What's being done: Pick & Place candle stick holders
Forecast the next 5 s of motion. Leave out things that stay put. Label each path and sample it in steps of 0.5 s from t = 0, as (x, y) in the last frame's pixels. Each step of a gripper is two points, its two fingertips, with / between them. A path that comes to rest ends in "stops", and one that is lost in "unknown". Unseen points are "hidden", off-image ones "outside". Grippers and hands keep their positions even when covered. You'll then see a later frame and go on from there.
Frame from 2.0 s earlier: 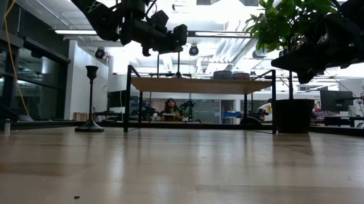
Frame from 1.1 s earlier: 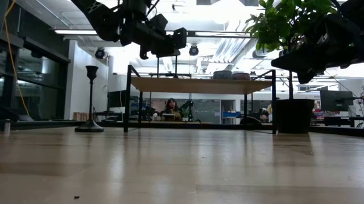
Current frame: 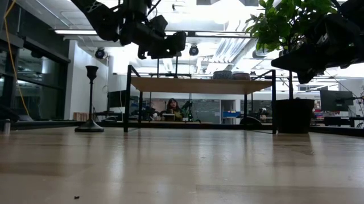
robot's left gripper: (173, 55)/(181, 54) (172, 52)/(181, 52) (161, 42)/(169, 43) (136, 39)/(143, 40) (103, 45)/(110, 46) (88, 58)/(94, 57) (82, 68)/(87, 67) (77, 82)/(83, 81) (76, 82)/(82, 82) (77, 83)/(81, 84) (78, 79)/(84, 80)

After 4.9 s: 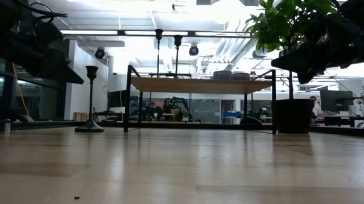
robot's left gripper: (78, 80)/(83, 81) (80, 77)/(85, 78) (80, 80)/(86, 80) (83, 81)/(91, 81) (82, 89)/(91, 90) (83, 91)/(93, 93) (86, 88)/(96, 88) (85, 86)/(96, 87) (84, 90)/(96, 91) (88, 92)/(93, 92) (90, 92)/(91, 92)

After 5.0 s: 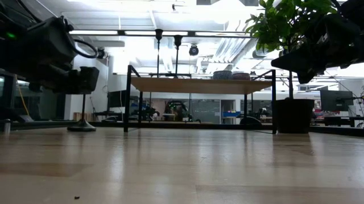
black candlestick holder: (84, 100) (88, 94) (92, 88) (100, 73) (107, 54) (111, 33) (119, 15) (144, 16) (152, 21) (158, 25) (155, 34)
robot's left gripper: (90, 92)/(91, 92) (91, 90)/(92, 90) (96, 84)/(97, 84) (113, 63)/(113, 63) (117, 43)/(118, 43) (121, 23)/(122, 23) (129, 5)/(129, 5) (152, 7)/(152, 7) (161, 9)/(161, 9) (164, 15)/(165, 14) (160, 27)/(160, 27)

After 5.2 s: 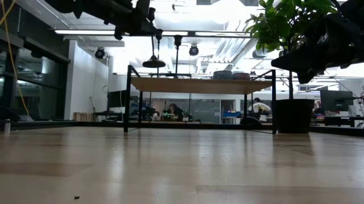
black candlestick holder: (152, 38) (154, 51) (154, 54) stops
robot's left gripper: (157, 31)/(157, 31) (159, 45)/(159, 45) (159, 49)/(159, 49) (158, 52)/(158, 51) (160, 53)/(160, 52) (160, 54)/(161, 54) (158, 57)/(162, 56) (154, 51)/(160, 48) (145, 52)/(149, 50) (145, 43)/(149, 40) (137, 44)/(139, 39)

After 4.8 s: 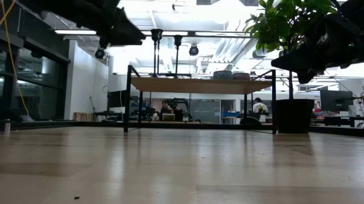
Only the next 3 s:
robot's left gripper: (143, 41)/(146, 37) (120, 40)/(121, 35) (102, 20)/(97, 13) (90, 17)/(81, 9) (93, 48)/(85, 42) (92, 53)/(85, 47) (92, 53)/(85, 48)

